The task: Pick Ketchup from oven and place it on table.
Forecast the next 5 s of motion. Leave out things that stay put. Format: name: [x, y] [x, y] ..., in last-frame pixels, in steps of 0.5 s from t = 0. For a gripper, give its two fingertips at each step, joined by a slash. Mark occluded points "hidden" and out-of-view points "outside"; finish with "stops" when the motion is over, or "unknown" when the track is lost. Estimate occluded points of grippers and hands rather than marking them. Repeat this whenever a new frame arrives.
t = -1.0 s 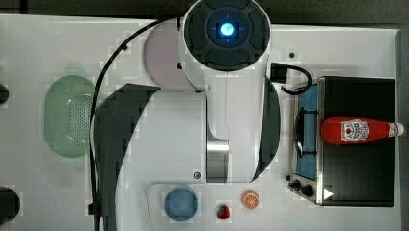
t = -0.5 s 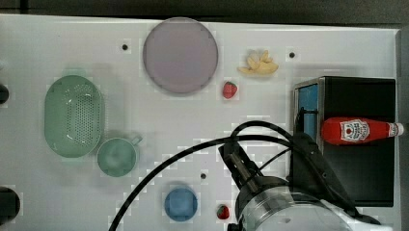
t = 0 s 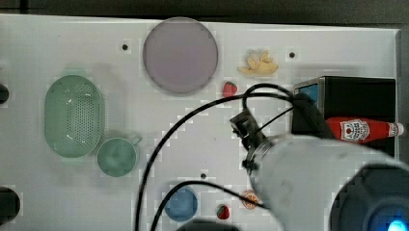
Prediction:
red ketchup bottle: [360, 130] [360, 130] [360, 130] [360, 130] [363, 127] [369, 122] [266, 79] [213, 80] [223, 97] [221, 109] hidden
gripper: [273, 173]/[248, 130] [327, 158]/[318, 120] [378, 153]/[378, 117] [356, 153]/[357, 120] [351, 143]/[352, 120] [364, 128]/[362, 101] [259, 84]/[240, 52] [211, 120]/[194, 101] [226, 146]/[214, 129] [225, 141]/[208, 119] [229, 123]/[207, 94]

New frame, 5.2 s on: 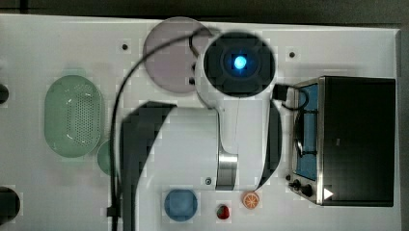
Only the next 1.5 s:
gripper: [229, 103]/[204, 70] [231, 114]/[203, 79] [231, 113]/[203, 78] [229, 117]/[200, 82]

